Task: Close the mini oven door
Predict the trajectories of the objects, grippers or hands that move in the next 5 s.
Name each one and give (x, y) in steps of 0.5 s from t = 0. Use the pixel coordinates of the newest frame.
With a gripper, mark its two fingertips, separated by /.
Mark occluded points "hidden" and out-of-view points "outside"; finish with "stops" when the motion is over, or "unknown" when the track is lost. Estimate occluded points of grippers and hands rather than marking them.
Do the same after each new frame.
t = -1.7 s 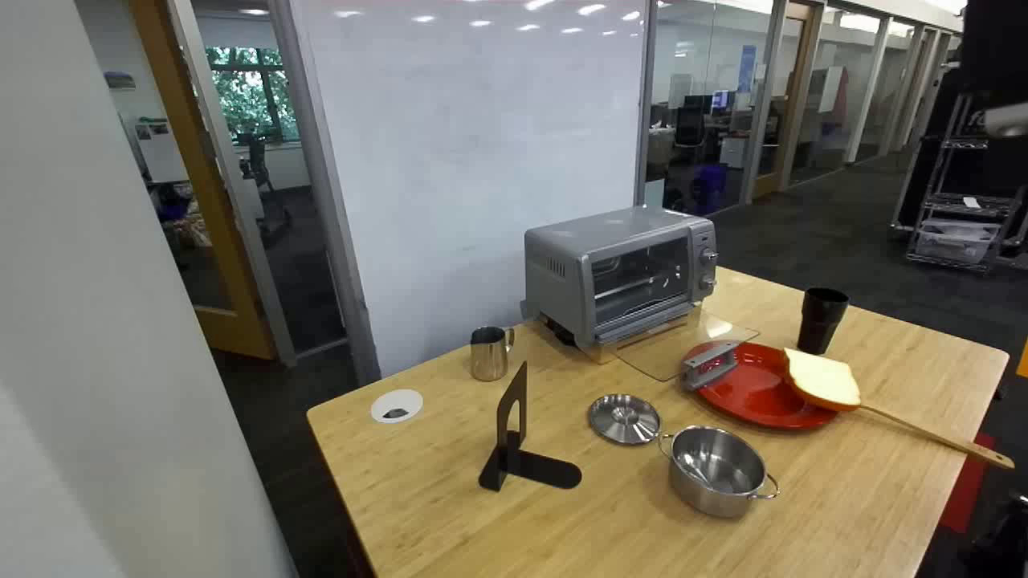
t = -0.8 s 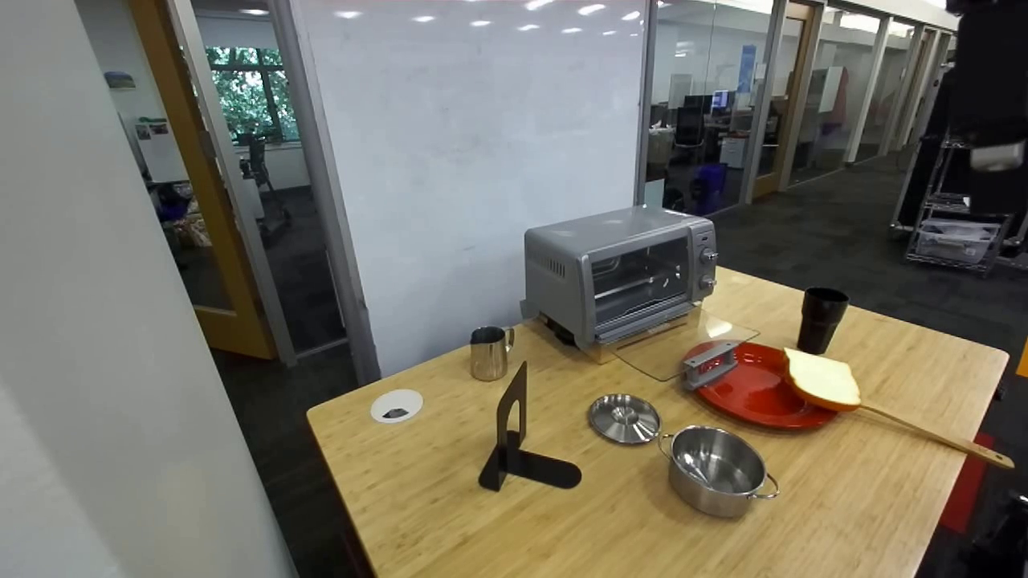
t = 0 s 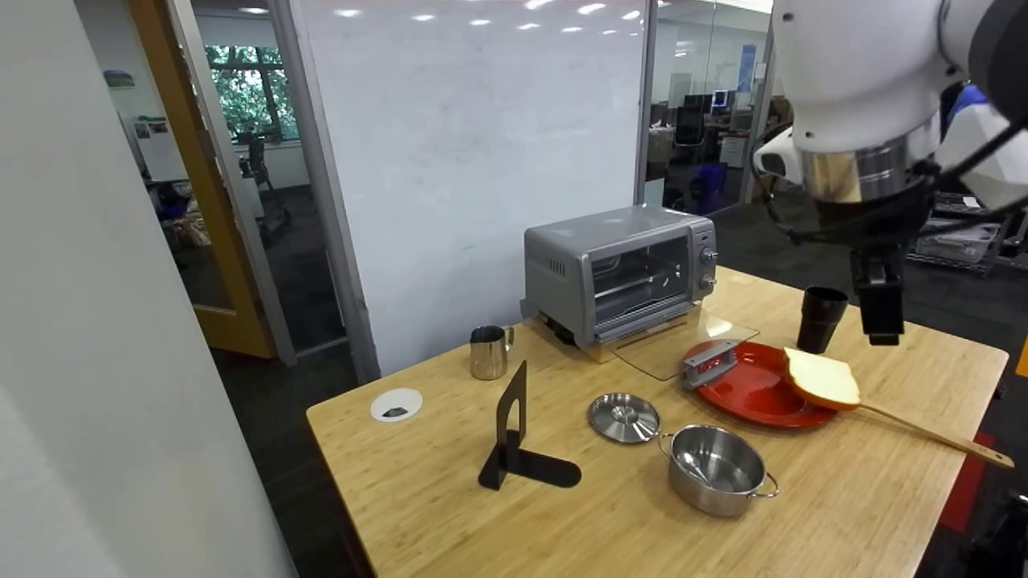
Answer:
gripper: (877, 277)/(885, 338) (829, 281)/(854, 344) (770, 249)/(789, 307) (765, 248)/(779, 306) (763, 251)/(777, 309) (749, 295)/(762, 350) (717, 312)/(730, 365) (698, 326)/(710, 376) (683, 337)/(698, 385) (670, 337)/(687, 383) (666, 325)/(682, 369)

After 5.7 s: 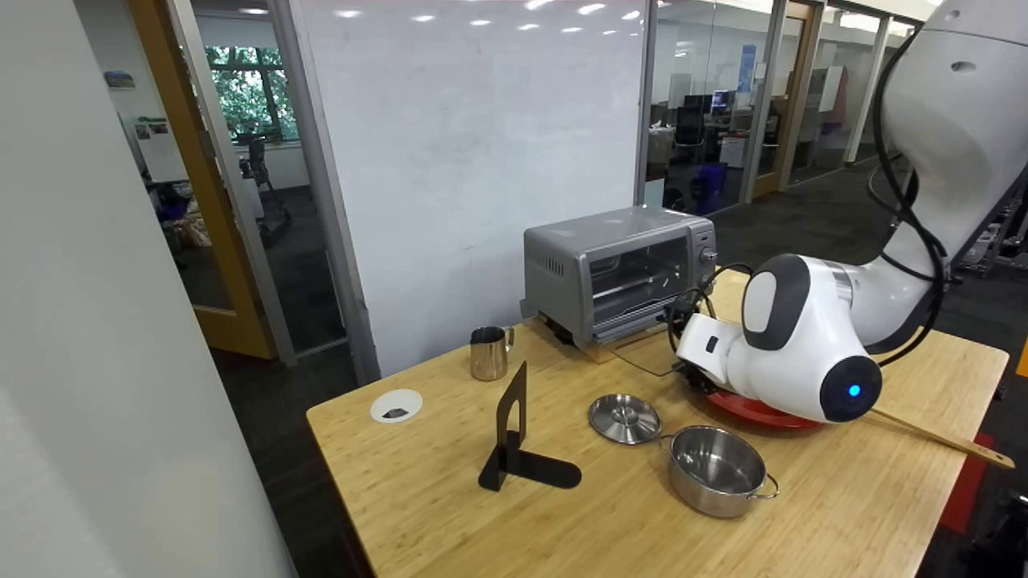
glass mini oven door: (689, 342) (685, 327) (682, 312) (677, 299) (668, 291) (660, 285) (652, 281) stops
gripper: (662, 319)/(677, 364) (661, 300)/(673, 346) (660, 276)/(669, 323) (654, 231)/(658, 277) (651, 217)/(652, 263) (645, 207)/(646, 253) (630, 203)/(632, 247) (627, 202)/(630, 246) (628, 209)/(630, 253) (632, 225)/(634, 272) (693, 242)/(694, 295)

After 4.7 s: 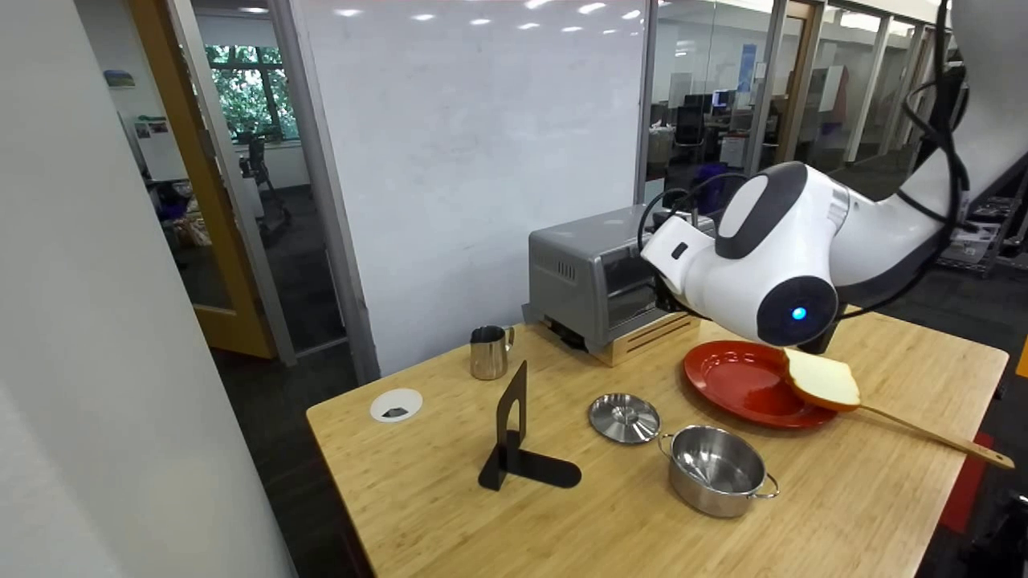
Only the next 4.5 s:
gripper: (652, 232)/(654, 282) (740, 247)/(735, 301) (816, 265)/(797, 316) (860, 282)/(827, 330) (884, 247)/(848, 299) (841, 280)/(805, 326) (793, 300)/(752, 328) (784, 325)/(750, 346) (817, 314)/(793, 337) (843, 236)/(819, 257)

